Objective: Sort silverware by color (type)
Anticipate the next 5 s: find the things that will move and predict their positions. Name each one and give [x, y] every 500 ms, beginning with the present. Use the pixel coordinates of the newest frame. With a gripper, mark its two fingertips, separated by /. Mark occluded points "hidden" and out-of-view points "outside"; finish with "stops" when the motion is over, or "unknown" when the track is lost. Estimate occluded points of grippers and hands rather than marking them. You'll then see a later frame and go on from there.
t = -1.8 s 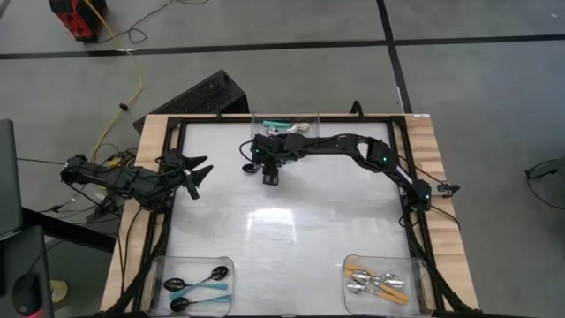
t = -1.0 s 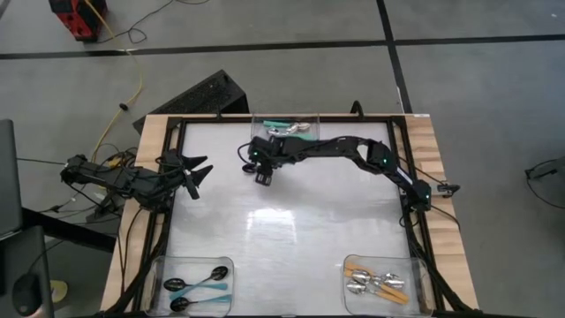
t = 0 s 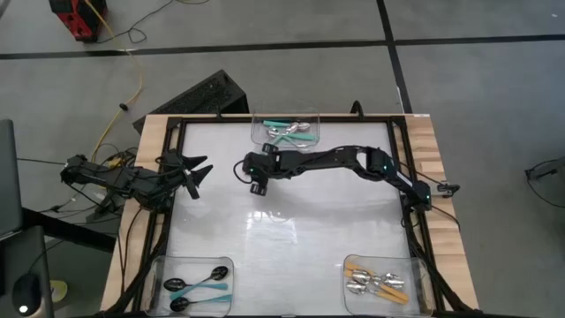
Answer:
robot's right gripper: [255, 172]/[257, 164] [249, 163]/[249, 163] [251, 161]/[251, 161] [254, 164]/[254, 164] [251, 180]/[251, 180] [245, 185]/[247, 183] [259, 194]/[256, 183] [263, 190]/[258, 180] [261, 191]/[255, 181] [265, 193]/[260, 184] [260, 189]/[256, 181]

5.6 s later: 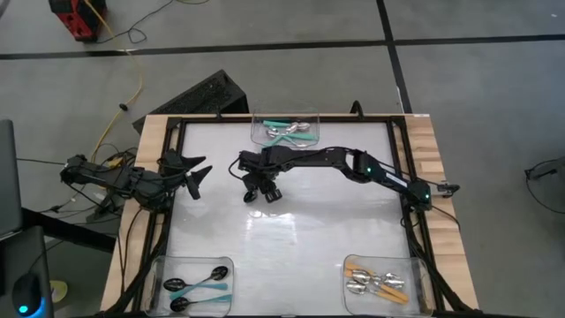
black spoon with blue handle: [263, 183] [266, 187] [267, 190] [266, 192] [262, 194] [269, 179] [290, 167] [309, 176] [327, 185] [339, 194] [337, 189]
robot's right gripper: [265, 192]/[261, 184] [269, 196]/[267, 190] [269, 196]/[269, 193] [263, 197]/[263, 196] [257, 193]/[257, 192] [265, 183]/[265, 183] [286, 170]/[286, 169] [322, 159]/[322, 159] [346, 172]/[346, 172] [336, 195]/[336, 194] [334, 187]/[335, 187]

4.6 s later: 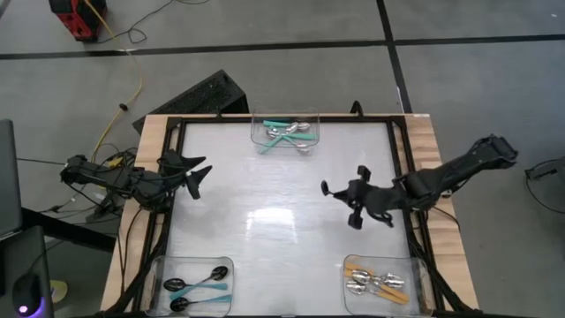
black spoon with blue handle: [337, 197] [336, 187] [323, 193] [292, 216] [264, 236] [245, 253] [226, 269] [212, 280] [210, 281] [207, 284] [203, 281]
robot's right gripper: [334, 196]/[334, 196] [334, 187]/[334, 186] [321, 193]/[321, 193] [296, 212]/[296, 212] [258, 239]/[257, 239] [231, 260]/[231, 259] [213, 274]/[213, 274] [207, 281]/[207, 280] [206, 281]/[206, 281] [203, 285]/[203, 284] [197, 283]/[197, 282]

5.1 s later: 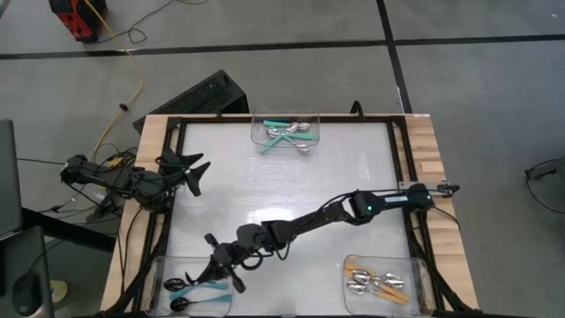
black spoon with blue handle: [202, 281] [202, 277] [204, 276] [205, 276] [205, 276] [205, 273] [205, 269] [205, 271] [200, 279] [202, 281] [203, 283]
robot's right gripper: [197, 283]/[197, 282] [197, 279]/[197, 279] [199, 279]/[199, 279] [200, 279]/[200, 278] [201, 278]/[201, 277] [202, 275]/[201, 273] [202, 271]/[201, 270] [202, 271]/[201, 270] [202, 274]/[201, 268] [202, 274]/[200, 268] [197, 267]/[195, 262]

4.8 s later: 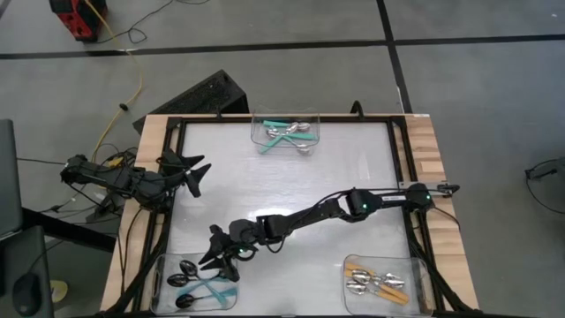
robot's left gripper: [204, 157]/[210, 164] [204, 157]/[210, 164] [204, 157]/[210, 164] [204, 156]/[210, 164] [204, 156]/[210, 164] [206, 160]/[212, 168] [208, 162]/[213, 170] [197, 149]/[200, 158] [192, 151]/[194, 160] [197, 154]/[200, 163] [211, 169]/[213, 178]
robot's right gripper: [200, 270]/[198, 264] [198, 262]/[196, 256] [206, 240]/[204, 234] [233, 213]/[230, 206] [277, 192]/[274, 186] [316, 185]/[311, 178] [382, 165]/[377, 158] [383, 165]/[380, 158] [385, 178]/[382, 171] [376, 185]/[373, 179] [373, 186]/[370, 180]

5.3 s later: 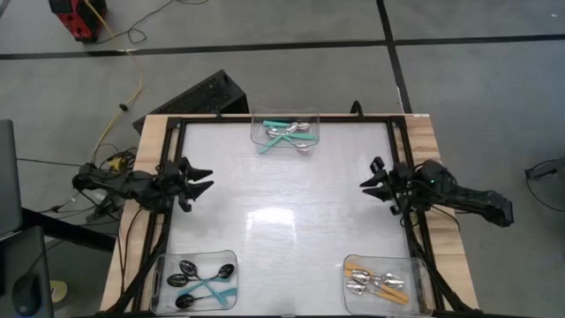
robot's right gripper: [362, 191]/[359, 185] [361, 195]/[358, 189] [360, 196]/[357, 191] [358, 199]/[356, 193] stops

